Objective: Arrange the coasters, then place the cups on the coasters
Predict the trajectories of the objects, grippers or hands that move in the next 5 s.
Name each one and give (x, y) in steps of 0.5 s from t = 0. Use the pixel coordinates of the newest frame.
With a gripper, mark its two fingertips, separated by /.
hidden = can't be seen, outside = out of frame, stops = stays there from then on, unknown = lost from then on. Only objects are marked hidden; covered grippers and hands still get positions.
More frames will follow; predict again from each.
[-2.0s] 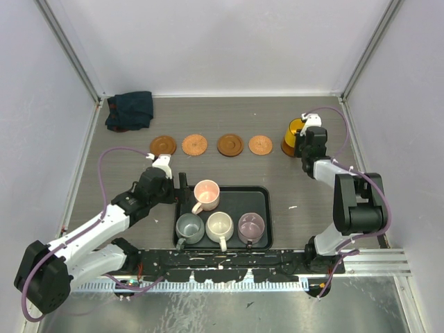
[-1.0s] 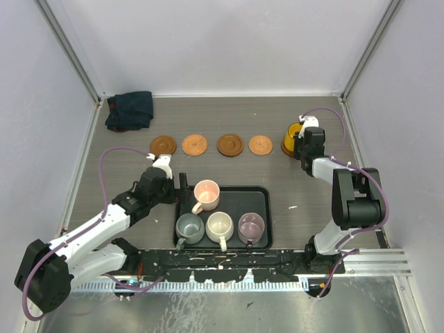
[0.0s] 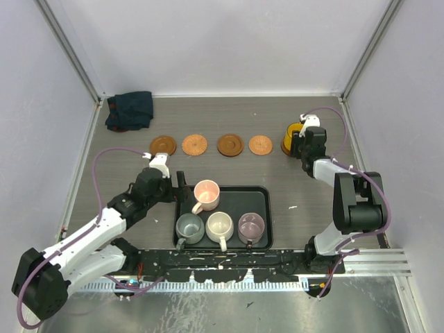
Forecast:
purple mug: (251, 228) (251, 228) (251, 228) (251, 228) (251, 228) (249, 227) (246, 221) (247, 211) (247, 206) stops
robot's left gripper: (167, 188)/(189, 189) (169, 187)/(191, 190) (182, 195)/(203, 204) (185, 197)/(205, 206) (184, 195)/(205, 204) (181, 192)/(203, 201) (180, 191)/(202, 200) stops
robot's right gripper: (293, 147)/(302, 147) (295, 144)/(306, 144) (300, 137)/(314, 139) (268, 164)/(282, 163) (263, 201)/(277, 200) (255, 220)/(266, 217) (256, 213)/(258, 212) (251, 196)/(258, 192) (242, 190)/(249, 185) (241, 176)/(254, 168) (252, 200)/(268, 193)

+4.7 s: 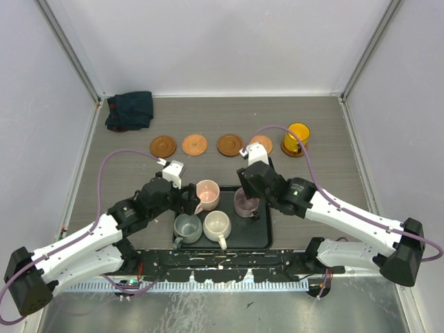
purple mug: (246, 203) (246, 203) (246, 202) (246, 202) (246, 200) (247, 199) (248, 198) (247, 197) (246, 192) (249, 165) (261, 138)
robot's left gripper: (178, 191)/(200, 199) (178, 191)/(200, 200) (178, 191)/(200, 200) (178, 191)/(200, 200) (178, 191)/(200, 200) (178, 191)/(200, 200) (178, 191)/(200, 200) (177, 191)/(199, 200) (177, 190)/(198, 199) (175, 189)/(198, 198) (171, 184)/(194, 191)
robot's right gripper: (246, 185)/(262, 178) (250, 207)/(265, 200) (247, 214)/(261, 207) (247, 215)/(260, 210) (248, 215)/(259, 211) (250, 215)/(258, 212) (252, 214)/(256, 213) (252, 214)/(256, 213) (252, 206)/(255, 204) (255, 177)/(258, 175) (263, 152)/(267, 151)

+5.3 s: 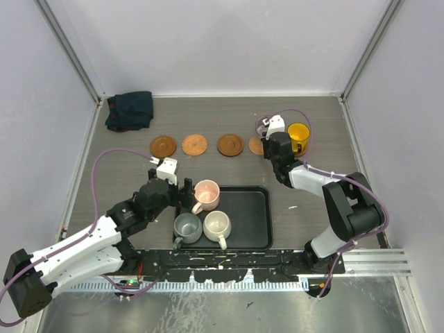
purple mug: (266, 130) (262, 135) stops
robot's left gripper: (171, 183)/(194, 190) (172, 183)/(195, 190) (172, 184)/(195, 191) (172, 185)/(195, 192) (172, 186)/(195, 192) (172, 186)/(195, 192) (172, 186)/(195, 192) (172, 186)/(195, 193) (172, 186)/(195, 193) (174, 188)/(196, 195) (180, 191)/(201, 200)
robot's right gripper: (266, 143)/(270, 142) (262, 147)/(266, 147) (262, 151)/(265, 150) (262, 150)/(265, 149) (263, 149)/(266, 149) (263, 150)/(266, 149) (263, 150)/(267, 149) (262, 148)/(268, 147) (262, 144)/(271, 142) (270, 137)/(281, 137) (261, 158)/(272, 157)

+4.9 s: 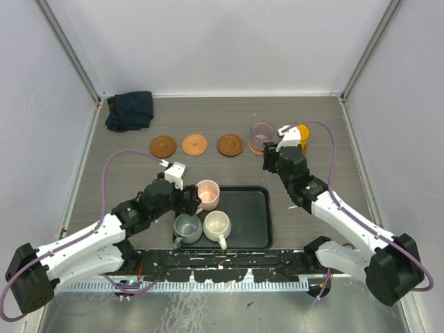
cream mug: (217, 227) (217, 227) (217, 227) (217, 227) (217, 227) (217, 227) (217, 226) (217, 225) (225, 221) (240, 200) (245, 153)
robot's right gripper: (264, 154)/(276, 154) (238, 189)/(249, 185) (225, 218)/(240, 210) (214, 242)/(232, 231) (219, 242)/(233, 236) (221, 242)/(231, 237) (220, 242)/(229, 238) (222, 240)/(226, 238) (228, 238)/(233, 236) (246, 215)/(250, 213) (244, 166)/(248, 165)

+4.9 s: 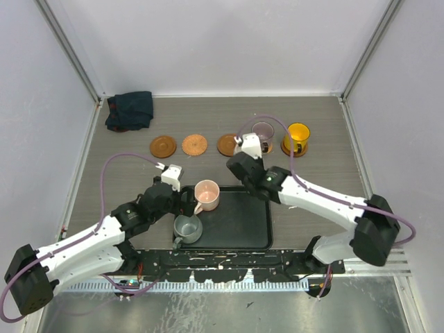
cream mug: (246, 154) (236, 142) (230, 134) stops
robot's left gripper: (175, 194)/(197, 201) (168, 190)/(192, 194) (165, 190)/(188, 194) stops
robot's right gripper: (248, 170)/(253, 170) (230, 149)/(234, 148) (232, 145)/(236, 144) (232, 146)/(235, 145) (232, 150)/(235, 149) (232, 151)/(235, 150) (232, 151)/(235, 150) (232, 151)/(236, 150) (232, 151)/(235, 150) (230, 153)/(237, 151) (226, 157)/(236, 155)

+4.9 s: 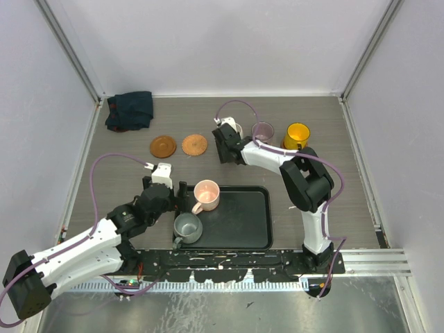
robot's left gripper: (164, 191)/(188, 194) (164, 190)/(188, 194) (164, 190)/(188, 194) (164, 191)/(188, 195) (164, 192)/(188, 195) (164, 192)/(188, 195) (164, 192)/(188, 195) (167, 192)/(190, 197) (176, 196)/(197, 205) (180, 201)/(201, 211) (188, 201)/(205, 208)
robot's right gripper: (225, 157)/(236, 155) (227, 153)/(237, 150) (229, 150)/(233, 150) (229, 152)/(233, 151) (228, 155)/(232, 154) (228, 155)/(235, 153) (228, 155)/(236, 153) (227, 156)/(242, 153) (242, 138)/(260, 137) (255, 145)/(273, 145) (259, 149)/(275, 149)

